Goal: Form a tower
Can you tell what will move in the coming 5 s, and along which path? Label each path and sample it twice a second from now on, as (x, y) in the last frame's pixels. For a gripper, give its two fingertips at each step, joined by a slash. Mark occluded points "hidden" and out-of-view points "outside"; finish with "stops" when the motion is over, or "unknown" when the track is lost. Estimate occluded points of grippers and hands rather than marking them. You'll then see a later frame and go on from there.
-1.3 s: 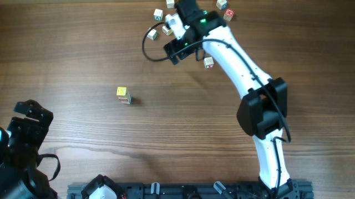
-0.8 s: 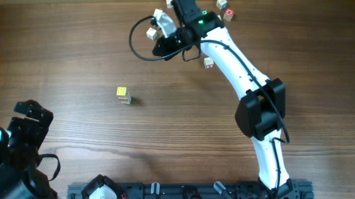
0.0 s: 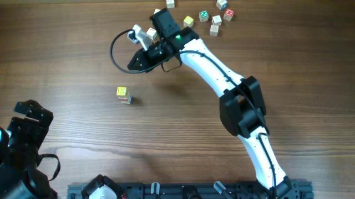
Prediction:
robot's right gripper: (129, 68)/(129, 68) (120, 75)/(120, 75) (120, 75)/(120, 75) (118, 81)/(118, 81) (117, 83)/(117, 83) (117, 84)/(117, 84) (117, 85)/(117, 85) (117, 85)/(117, 85) (117, 85)/(117, 85) (130, 70)/(131, 70) (267, 28)/(306, 28)

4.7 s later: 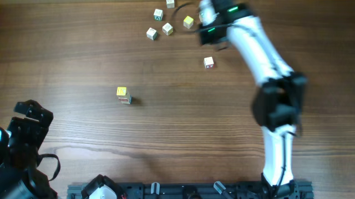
robot's left gripper: (16, 136)/(34, 102) (16, 136)/(34, 102) (16, 136)/(34, 102) (16, 136)/(34, 102) (16, 136)/(34, 102) (16, 135)/(34, 102) (28, 113)/(55, 86) (85, 87)/(114, 86) (104, 104)/(132, 106) (103, 106)/(131, 107) (98, 106)/(126, 105)
robot's right gripper: (207, 37)/(207, 37) (311, 78)/outside (300, 114)/(345, 114) (270, 101)/(308, 93) (255, 102)/(285, 99) stops

